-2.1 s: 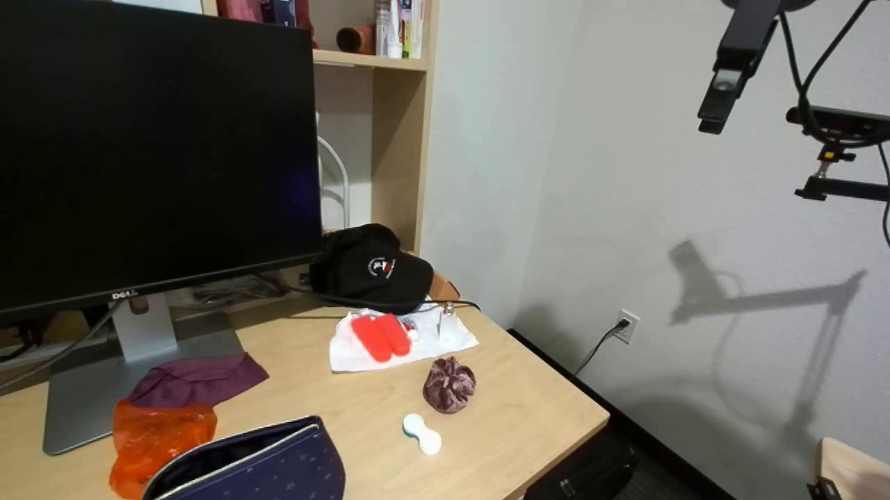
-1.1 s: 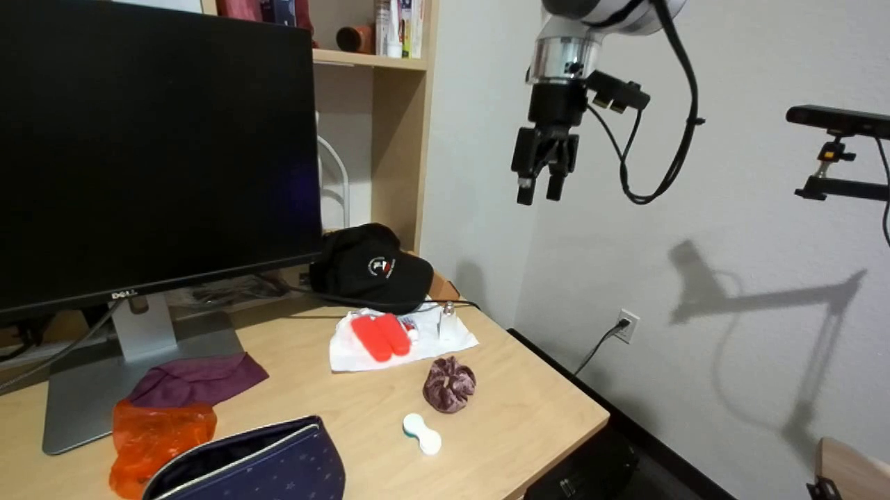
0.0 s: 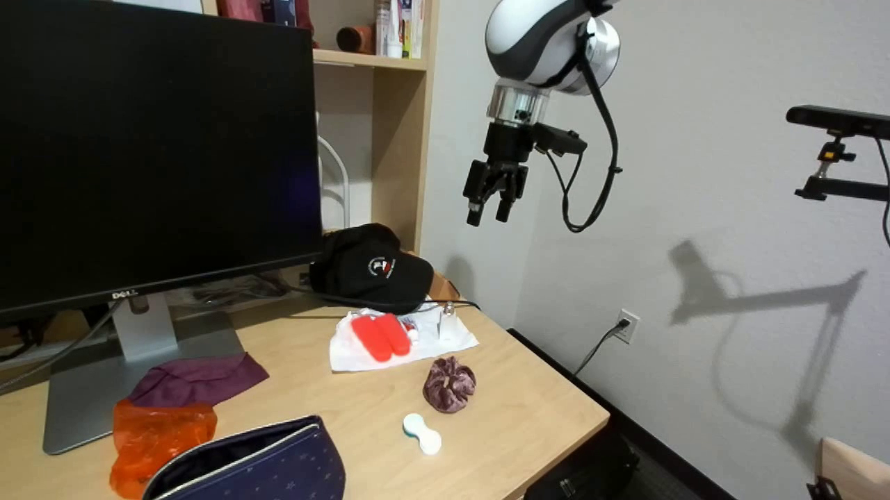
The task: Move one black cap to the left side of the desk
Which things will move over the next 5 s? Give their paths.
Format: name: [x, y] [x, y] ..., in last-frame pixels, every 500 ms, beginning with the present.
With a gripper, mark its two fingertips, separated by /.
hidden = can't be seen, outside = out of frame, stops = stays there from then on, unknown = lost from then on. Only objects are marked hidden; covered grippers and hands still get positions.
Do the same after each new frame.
black robot gripper: [473, 224]/[502, 219] [426, 226]/[452, 238] [416, 240]/[444, 258] [410, 246]/[441, 267] [404, 246]/[438, 269] [401, 250]/[435, 276] [403, 257]/[434, 288] [404, 264]/[433, 294] [406, 273]/[422, 290] [411, 277]/[420, 288] [408, 274]/[428, 290]

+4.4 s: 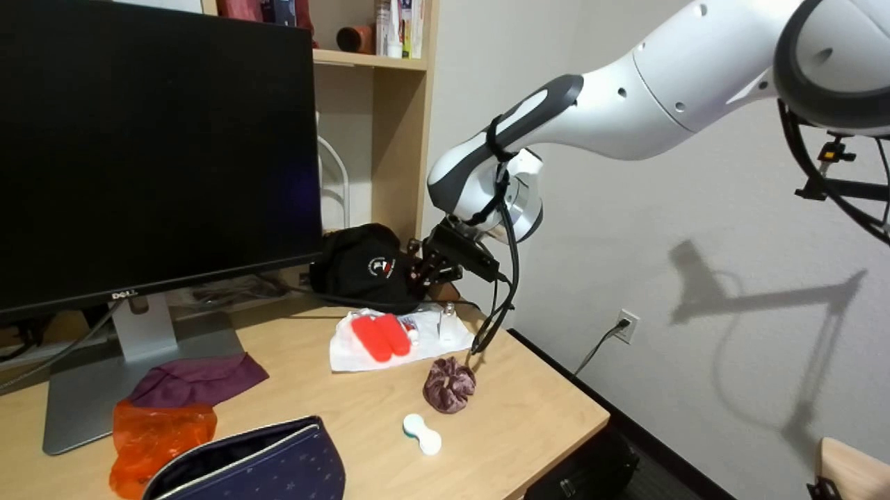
black robot gripper: [412, 278]/[419, 287] [409, 275]/[426, 290] [406, 272]/[434, 292] [402, 269]/[437, 296] [403, 274]/[423, 292] [399, 274]/[404, 280] [402, 256]/[406, 260] [406, 238]/[410, 242] [420, 244]/[432, 252] [429, 251]/[454, 264] [423, 258]/[458, 276]

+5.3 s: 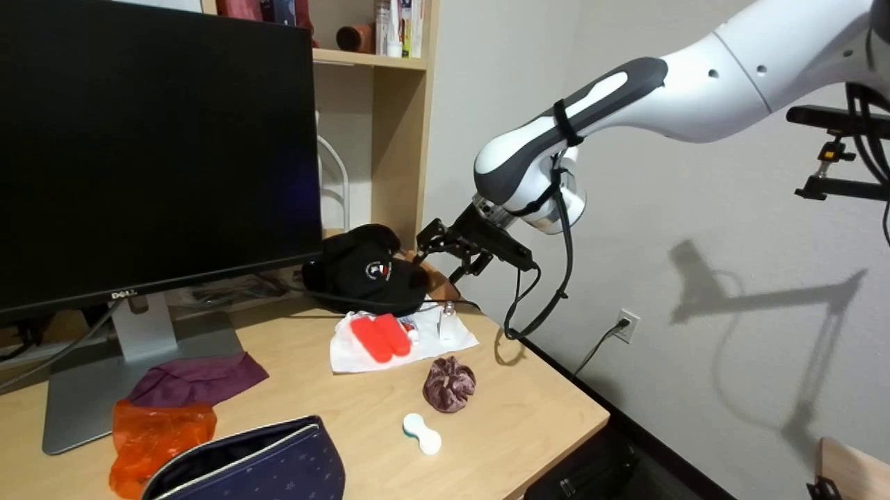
black Pebble Beach cap: [367, 278] [367, 278] [365, 278] [359, 278] [358, 275] [360, 272] [368, 269] [380, 260] [392, 247] [404, 233] [431, 253]
black robot gripper: [414, 262]/[452, 281] [403, 268]/[438, 289] [396, 277]/[424, 296] [396, 284]/[407, 292] [393, 278]/[399, 282] [393, 269]/[398, 273] [400, 265]/[405, 269] [412, 252]/[418, 256] [426, 231]/[431, 234] [439, 209]/[444, 212] [467, 226]/[473, 228]

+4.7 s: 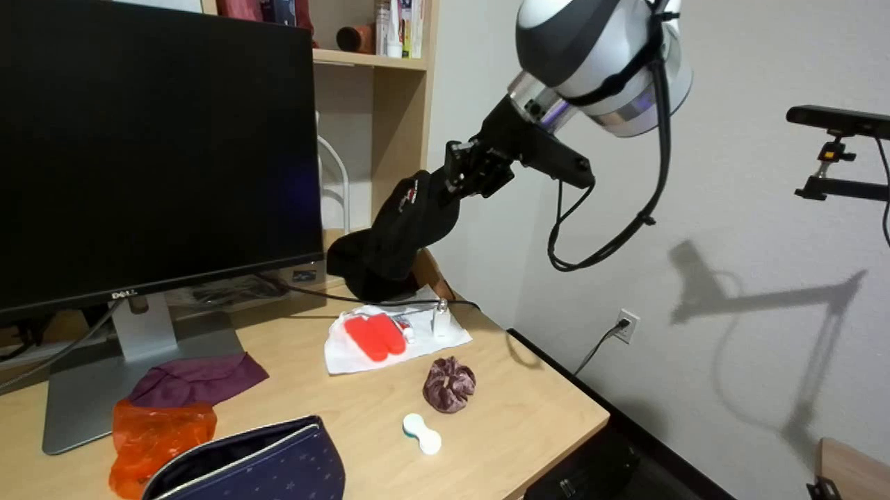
black Pebble Beach cap: [410, 226] [445, 271] [463, 291] [464, 312] [433, 362] [402, 413] [298, 430] [188, 397] [99, 373] [27, 379] [26, 398]
black robot gripper: [445, 199]/[451, 201] [483, 245]/[489, 246] [504, 265]/[510, 265] [506, 281]/[512, 279] [487, 338]/[491, 333] [467, 395]/[470, 386] [379, 431]/[385, 419] [273, 386]/[284, 374] [188, 341]/[209, 330] [78, 292]/[103, 288] [51, 319]/[73, 314]

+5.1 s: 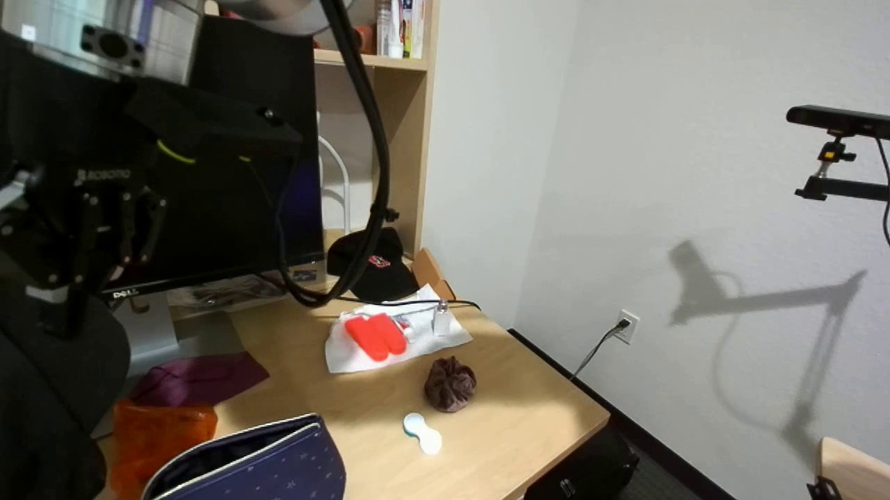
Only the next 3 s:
black Pebble Beach cap: [31, 403] [70, 408] [114, 435] [132, 450] stops
black robot gripper: [50, 332]/[71, 325] [93, 339]/[109, 332] [106, 349]/[160, 325] [145, 284]/[228, 258] [211, 170]/[305, 156] [326, 104]/[412, 99] [474, 97]/[535, 94]

